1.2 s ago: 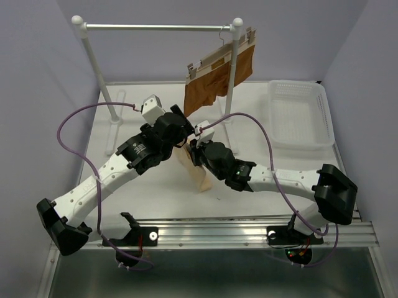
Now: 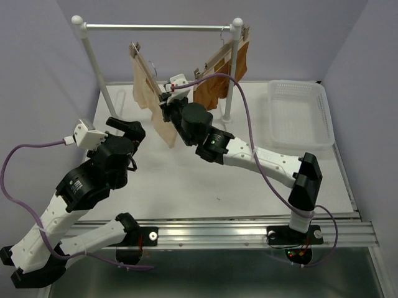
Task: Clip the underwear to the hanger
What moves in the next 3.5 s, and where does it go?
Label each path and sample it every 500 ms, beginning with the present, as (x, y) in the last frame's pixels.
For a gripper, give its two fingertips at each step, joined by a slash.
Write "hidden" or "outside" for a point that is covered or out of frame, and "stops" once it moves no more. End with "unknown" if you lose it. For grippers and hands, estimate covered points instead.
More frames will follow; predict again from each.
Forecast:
beige underwear: (152, 101) (167, 75) (182, 65) (181, 65) (188, 74) (191, 84) (190, 80) (191, 88)
wooden clip hanger: (148, 71) (162, 47) (180, 35) (181, 38) (184, 45) (187, 51) (187, 51) (188, 55)
brown underwear on clip hanger: (222, 72) (222, 73) (224, 71) (227, 69) (227, 75) (224, 80) stops
robot's left gripper: (125, 141)/(139, 122) (127, 141)/(142, 123) (127, 136)/(144, 119) (129, 135)/(146, 118) (133, 134)/(150, 118) (135, 135)/(152, 120) (137, 144)/(155, 130) (139, 151)/(157, 137)
robot's right gripper: (161, 93)/(162, 93) (169, 61)/(171, 61) (184, 54)/(185, 53) (176, 58)/(188, 57) (175, 61)/(200, 56) (201, 60)/(228, 57) (258, 124)/(283, 129) (258, 156)/(281, 162)

